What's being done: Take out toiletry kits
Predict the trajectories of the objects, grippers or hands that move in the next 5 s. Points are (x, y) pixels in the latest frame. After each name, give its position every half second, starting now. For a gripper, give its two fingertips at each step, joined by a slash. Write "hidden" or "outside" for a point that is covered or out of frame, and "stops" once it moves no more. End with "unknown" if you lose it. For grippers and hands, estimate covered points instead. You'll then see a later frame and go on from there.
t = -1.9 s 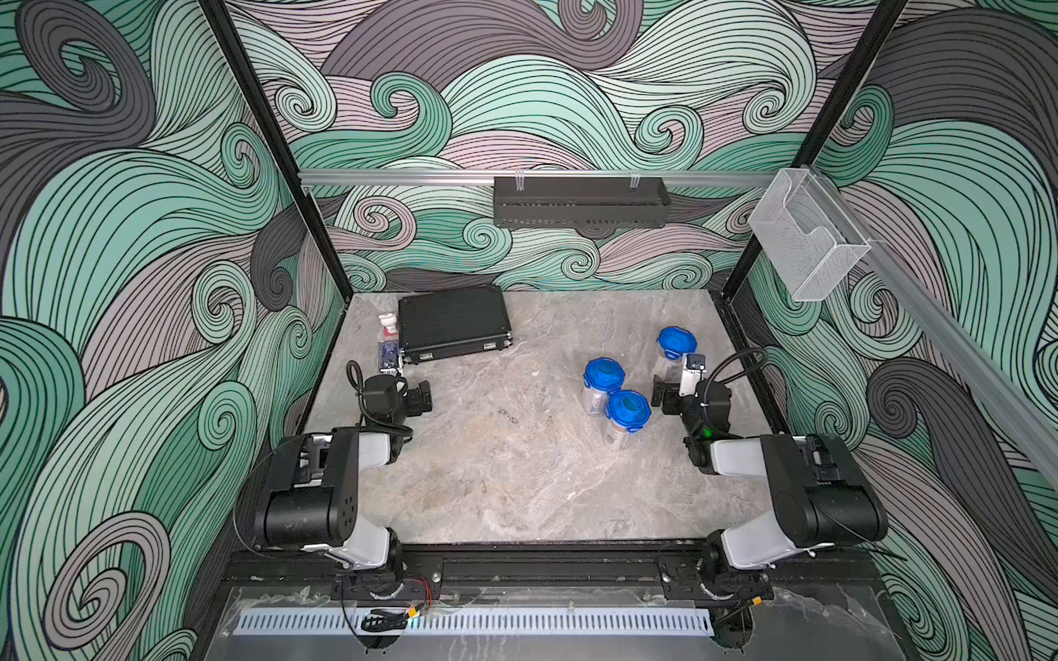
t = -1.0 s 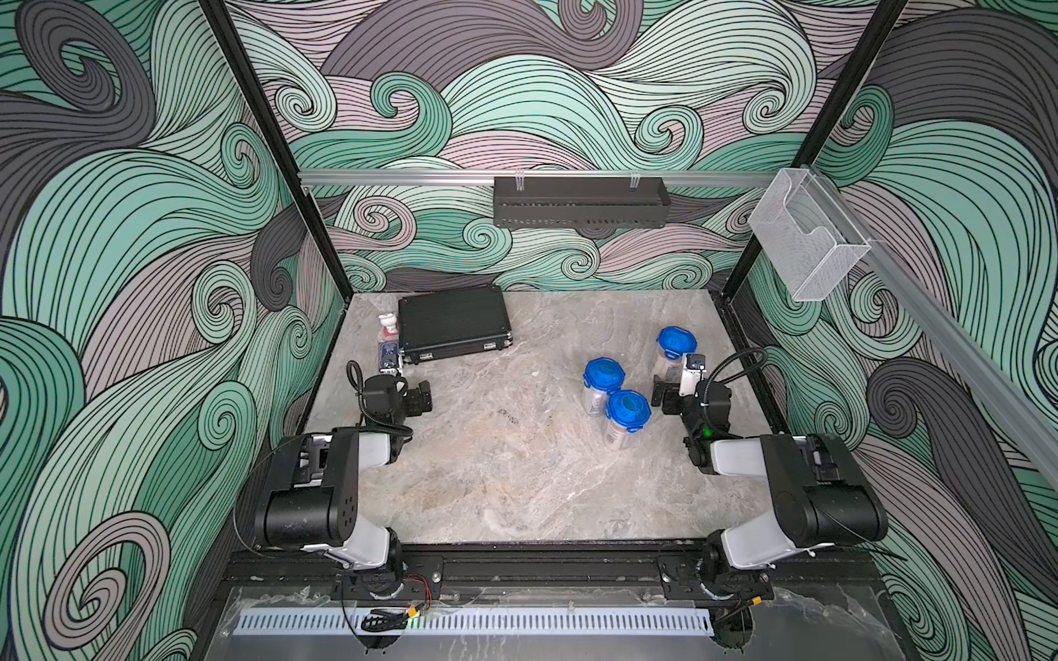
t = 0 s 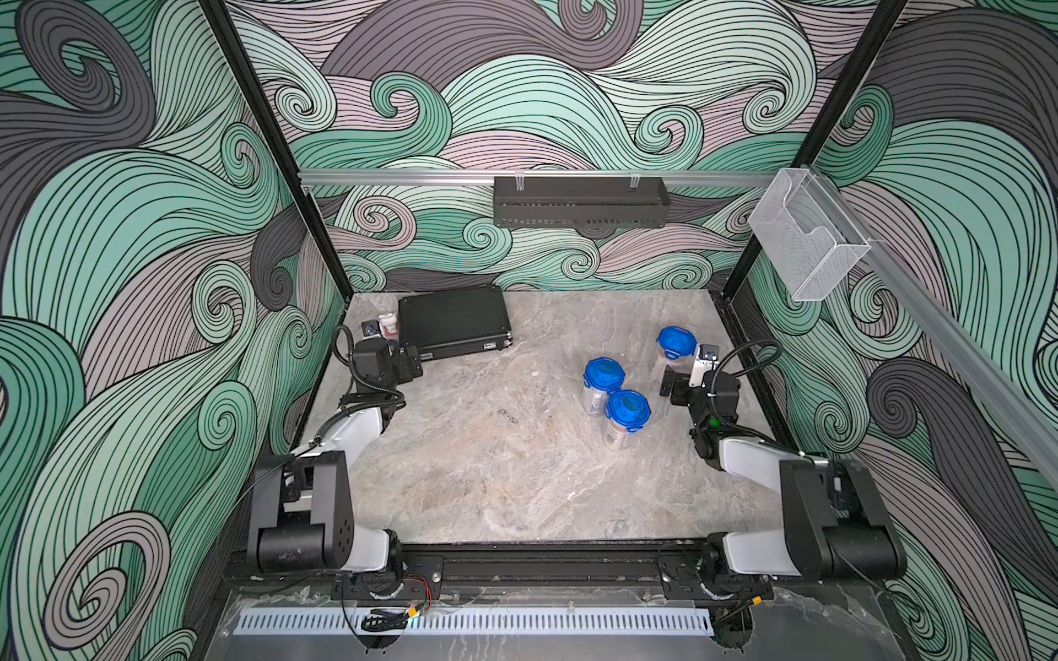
clear container with blue lid: (625, 418) (625, 418) (625, 418) (625, 418) (625, 418) (625, 418) (625, 418) (625, 418) (631, 423) (620, 428) (549, 427)
robot's left gripper: (371, 362)/(412, 351) (372, 379)/(403, 352) (409, 370)/(435, 354) (411, 408)/(447, 396) (409, 407)/(447, 397) (409, 407)/(446, 397) (409, 407)/(446, 397) (409, 407)/(446, 397) (409, 407)/(446, 397) (404, 407)/(443, 396) (396, 409)/(436, 397)
robot's right gripper: (667, 367)/(709, 372) (700, 350)/(745, 366) (652, 371)/(696, 373) (626, 426)/(660, 402) (620, 426)/(648, 397) (616, 422)/(643, 392) (613, 427)/(640, 397) (616, 427)/(639, 399) (622, 434)/(645, 407) (610, 442)/(632, 411) (537, 444)/(555, 408)

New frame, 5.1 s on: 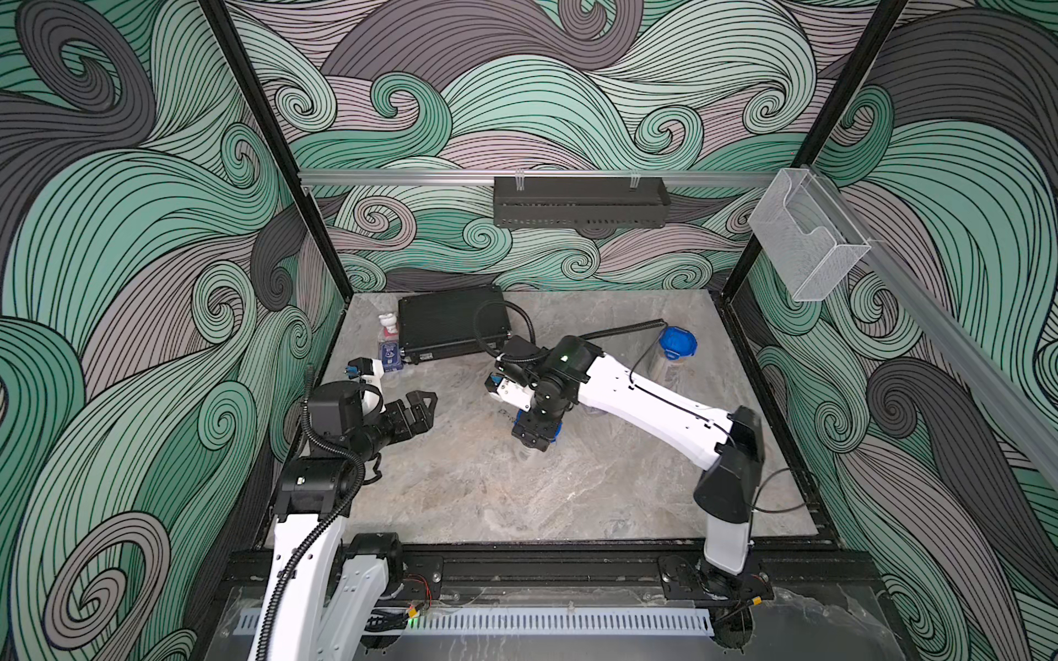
clear container with blue lid: (539, 426) (515, 423) stops
robot's left gripper: (395, 410)/(435, 397) (391, 411)/(432, 398) (391, 412)/(433, 398) (391, 412)/(433, 398) (396, 412)/(437, 399) (444, 412)/(480, 405) (508, 393)/(512, 390) (527, 408)/(528, 407) stops
robot's right gripper: (529, 442)/(547, 407) (505, 434)/(522, 400) (507, 433)/(524, 399) (505, 436)/(525, 397) (506, 421)/(528, 380) (561, 429)/(588, 390) (580, 441)/(609, 414) (573, 434)/(601, 408) stops

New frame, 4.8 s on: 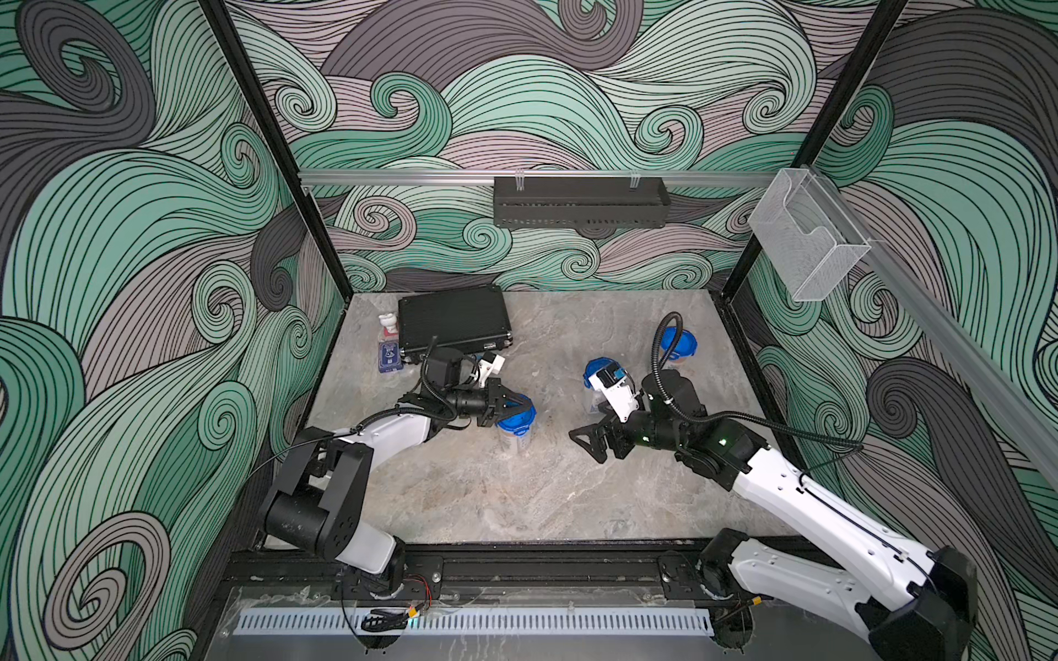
clear container with blue lid: (516, 421) (516, 421) (516, 421) (516, 421) (516, 421) (517, 423) (517, 425) (517, 425) (520, 426) (523, 428) (534, 478)
robot's right gripper: (570, 435)/(598, 409) (554, 446)/(573, 430) (518, 452)/(532, 437) (512, 446)/(525, 433) (509, 447)/(521, 436) (509, 452)/(518, 441) (508, 452)/(517, 441) (508, 451)/(516, 443) (511, 444)/(516, 441) (514, 451)/(518, 443) (516, 454)/(516, 438)

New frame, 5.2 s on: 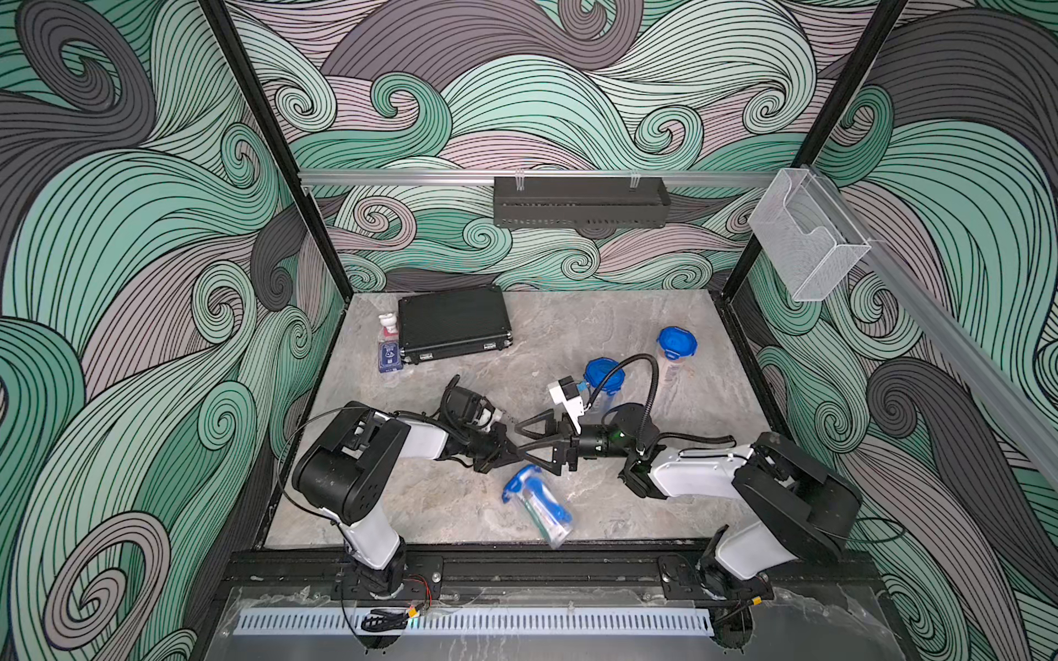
clear container with blue lid: (539, 502) (536, 527) (534, 529) (534, 532) (530, 516) (525, 464) (522, 462) (522, 468) (523, 468) (524, 468) (516, 458)
robot's left gripper: (522, 458)/(523, 457) (514, 415)/(515, 414) (444, 401)/(462, 393) (439, 410)/(458, 401) (437, 411)/(456, 403) (463, 421)/(492, 416) (480, 447)/(514, 451) (490, 451)/(524, 457) (493, 461)/(526, 461) (496, 461)/(527, 459) (485, 453)/(519, 453)
robot's right gripper: (517, 451)/(515, 429) (534, 455)/(544, 422) (539, 551)/(546, 500) (533, 555)/(540, 509) (523, 536)/(530, 499) (521, 481)/(529, 446) (521, 489)/(524, 452) (522, 491)/(525, 454) (523, 490)/(526, 454) (524, 490)/(527, 454) (520, 482)/(526, 434)

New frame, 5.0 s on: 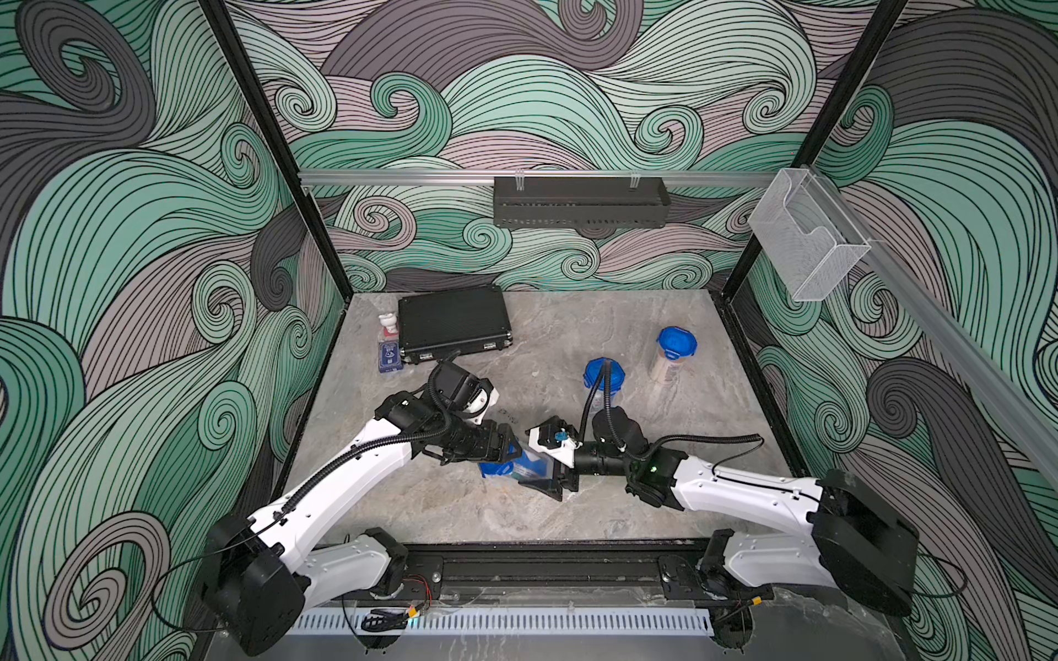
clear container with blue lid: (516, 458) (504, 415) (503, 411) (505, 414) (508, 417) stops
robot's left gripper: (485, 453)/(519, 453) (482, 403)/(519, 408) (483, 394)/(519, 403) (489, 398)/(524, 412) (491, 401)/(527, 418) (492, 401)/(532, 420) (492, 384)/(531, 401) (515, 397)/(517, 396) (531, 389)/(532, 388) (528, 401)/(529, 400) (526, 403)/(527, 402)
robot's right gripper: (520, 482)/(526, 434) (536, 477)/(549, 428) (547, 479)/(562, 431) stops

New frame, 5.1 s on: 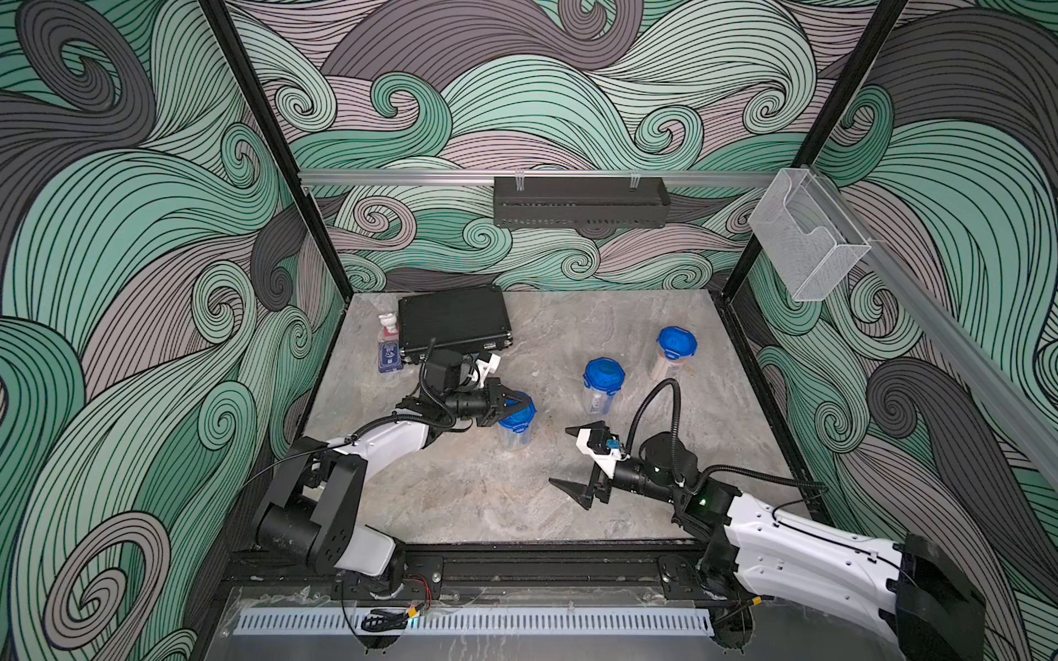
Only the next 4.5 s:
robot's right gripper: (550, 480)/(565, 432) (541, 458)/(560, 424) (517, 456)/(529, 441) (509, 447)/(519, 432) (514, 440)/(525, 426) (514, 441)/(524, 427) (522, 438)/(531, 426) stops

